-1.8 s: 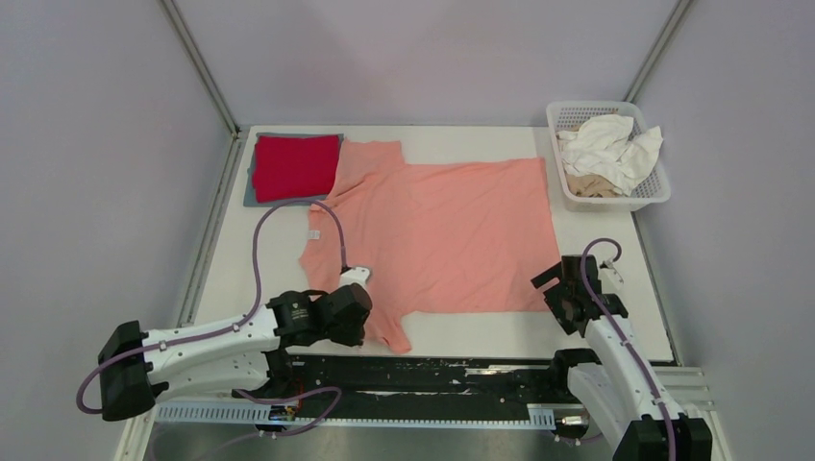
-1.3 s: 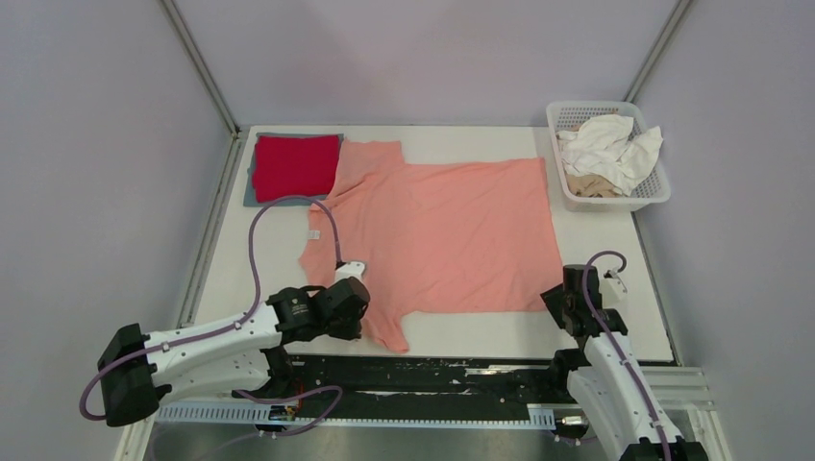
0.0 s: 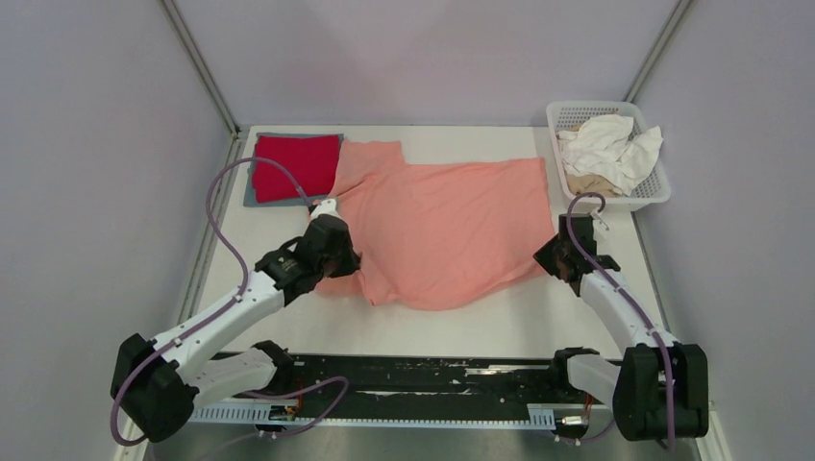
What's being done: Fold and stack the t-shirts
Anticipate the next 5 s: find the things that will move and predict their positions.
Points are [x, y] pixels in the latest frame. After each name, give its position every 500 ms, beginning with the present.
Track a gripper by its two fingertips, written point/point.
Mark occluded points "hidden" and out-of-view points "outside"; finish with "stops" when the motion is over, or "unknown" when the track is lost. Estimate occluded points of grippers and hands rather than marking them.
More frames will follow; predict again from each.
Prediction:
salmon pink t-shirt: [429, 229] [428, 221] [427, 216] [427, 215] [427, 215] [427, 215] [427, 215] [427, 215] [427, 215] [428, 222] [428, 249]
robot's left gripper: [357, 259]/[357, 259] [347, 233]/[347, 233] [339, 222]/[339, 222] [333, 218]/[333, 218] [325, 213]/[356, 201] [346, 248]/[374, 234] [356, 234]/[383, 220] [370, 206]/[395, 190] [360, 206]/[387, 192] [367, 254]/[396, 244] [369, 286]/[399, 278]
robot's right gripper: [537, 256]/[538, 257] [537, 237]/[537, 238] [537, 226]/[538, 227] [537, 223]/[537, 224] [521, 206]/[543, 223] [481, 225]/[511, 241] [480, 232]/[510, 247] [482, 232]/[513, 246] [483, 232]/[515, 246] [489, 251]/[520, 266] [489, 285]/[520, 301]

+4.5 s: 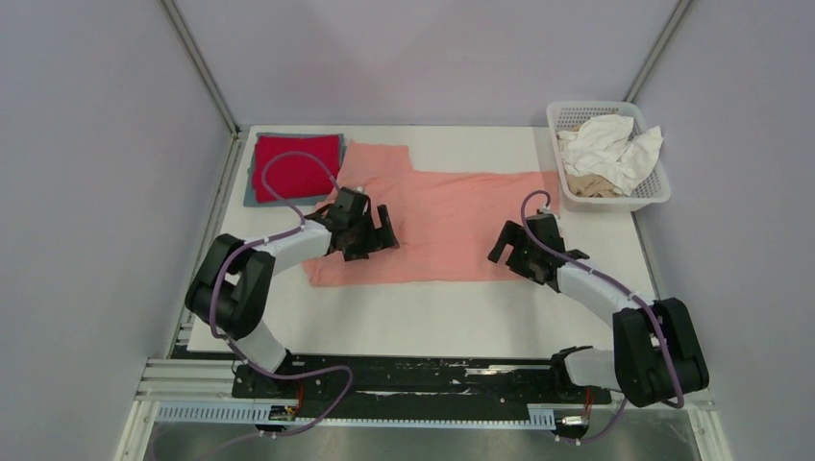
salmon pink t-shirt: [428, 223] [428, 251] [420, 277] [418, 285] stops
robot's left gripper: [368, 256]/[397, 246] [368, 292]/[398, 284] [351, 315]/[382, 304] [344, 319]/[376, 308] [343, 241]/[376, 230] [345, 167]/[375, 158] [353, 178]/[381, 170] [359, 189]/[380, 184] [365, 191]/[365, 191] stops
robot's right gripper: [490, 256]/[521, 271] [486, 291]/[518, 308] [476, 329]/[512, 343] [485, 340]/[523, 353] [488, 261]/[526, 273] [506, 237]/[541, 254] [503, 244]/[537, 260] [504, 248]/[537, 263] [509, 249]/[543, 265] [537, 222]/[568, 241] [540, 229]/[567, 245]

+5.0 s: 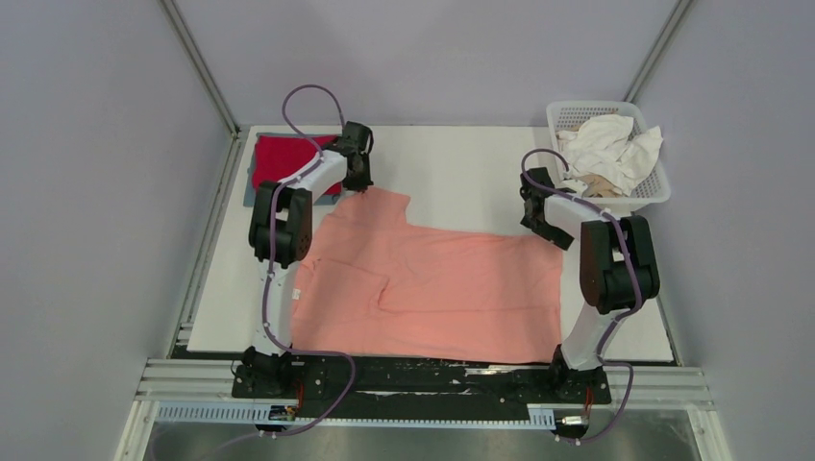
robot's left gripper: [362, 190]/[362, 190] [362, 191]/[362, 191] [360, 191]/[360, 191] [361, 172]/[361, 172] [364, 202]/[364, 202] [360, 220]/[360, 220] [351, 247]/[351, 247] [343, 265]/[343, 265] [339, 288]/[339, 288] [328, 328]/[350, 319] [351, 284]/[380, 274]
robot's right gripper: [541, 230]/[567, 245] [556, 244]/[564, 248] [560, 240]/[561, 241] [559, 217]/[560, 218] [555, 229]/[556, 229] [559, 239]/[560, 239] [564, 247]/[565, 247] [566, 251]/[567, 252] [567, 257]/[568, 257] [562, 278]/[584, 293] [513, 245]/[545, 264]

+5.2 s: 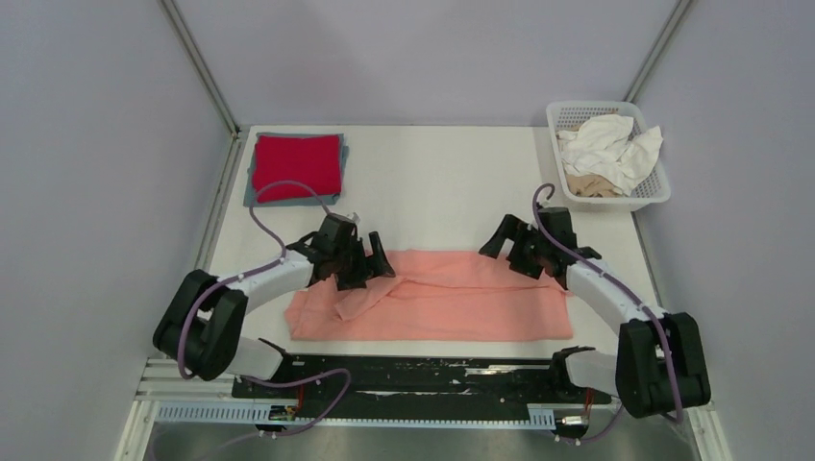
salmon pink t-shirt: [429, 297] [448, 276] [444, 257] [418, 251] [413, 246] [413, 246] [413, 246] [413, 246] [413, 249] [412, 246] [411, 238]
robot's left gripper: [366, 284]/[394, 273] [399, 221]/[426, 212] [408, 177]/[429, 169] [416, 164]/[430, 148] [416, 158]/[429, 143] [392, 136]/[418, 127] [356, 287]/[388, 283] [359, 346]/[386, 344] [381, 350]/[381, 350] [380, 362]/[380, 362] [385, 328]/[385, 328]
robot's right gripper: [480, 251]/[509, 265] [485, 251]/[514, 267] [440, 284]/[470, 290] [392, 295]/[420, 297] [408, 283]/[439, 286] [442, 314]/[470, 315] [452, 339]/[470, 338] [458, 346]/[464, 345] [461, 348]/[463, 348] [467, 361]/[468, 361] [449, 310]/[451, 310]

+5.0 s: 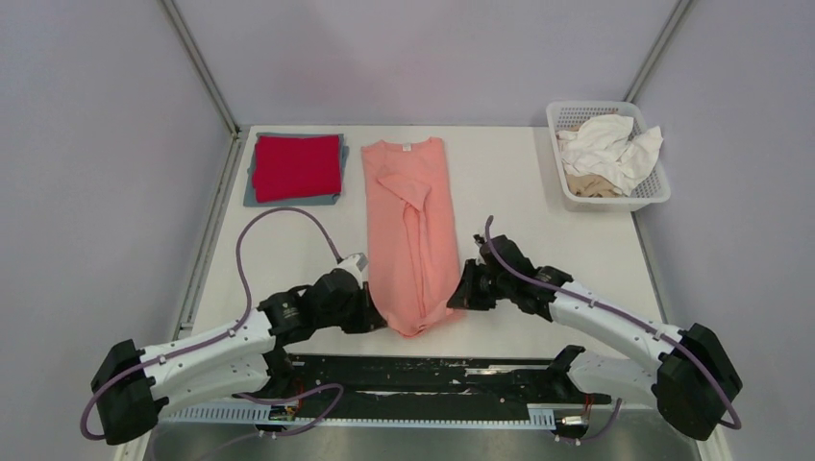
salmon pink t-shirt: [411, 237] [410, 219] [410, 214] [410, 211] [410, 210] [410, 210] [410, 210] [409, 216] [407, 228] [405, 234] [405, 235]
robot's left gripper: [385, 322]/[385, 322] [378, 257]/[378, 257] [376, 228]/[376, 228] [376, 224]/[377, 224] [354, 219]/[382, 209] [351, 275]/[379, 264] [364, 277]/[381, 269] [379, 271]/[379, 271] [375, 293]/[375, 293] [371, 289]/[371, 289] [363, 248]/[363, 248]
robot's right gripper: [448, 305]/[450, 305] [444, 241]/[445, 241] [445, 215]/[446, 215] [447, 211]/[449, 212] [437, 205]/[466, 212] [444, 257]/[470, 265] [446, 267]/[463, 275] [452, 270]/[455, 272] [452, 286]/[453, 286] [448, 296]/[449, 296] [448, 240]/[448, 240]

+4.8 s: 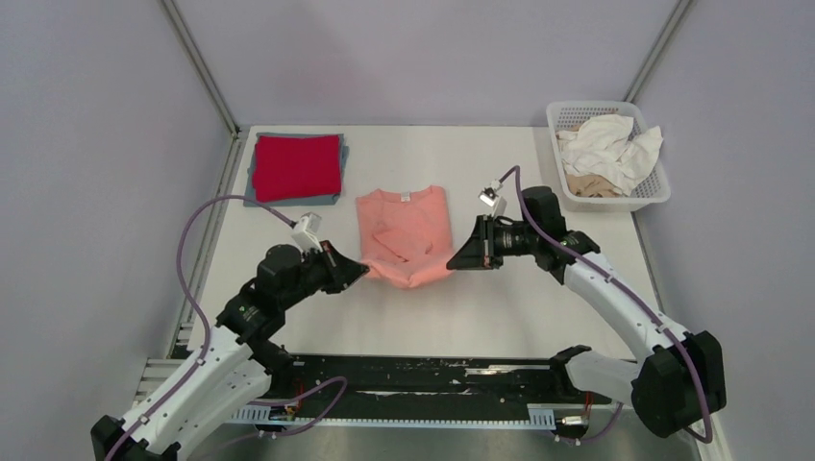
salmon pink t-shirt: [405, 237] [403, 233] [400, 229] [400, 223] [402, 217] stops
robot's left gripper: [367, 267]/[367, 267] [353, 229]/[353, 229] [355, 205]/[355, 205] [357, 193]/[357, 193] [346, 194]/[368, 179] [367, 179]/[389, 166] [371, 188]/[392, 174] [361, 189]/[384, 174] [365, 195]/[390, 184] [372, 230]/[393, 217] [363, 232]/[385, 220]
robot's right gripper: [448, 265]/[448, 265] [441, 218]/[442, 218] [445, 200]/[445, 200] [441, 190]/[442, 191] [446, 168]/[457, 178] [419, 170]/[437, 180] [420, 171]/[436, 186] [425, 165]/[442, 179] [399, 199]/[416, 206] [415, 229]/[430, 239] [434, 232]/[449, 242]

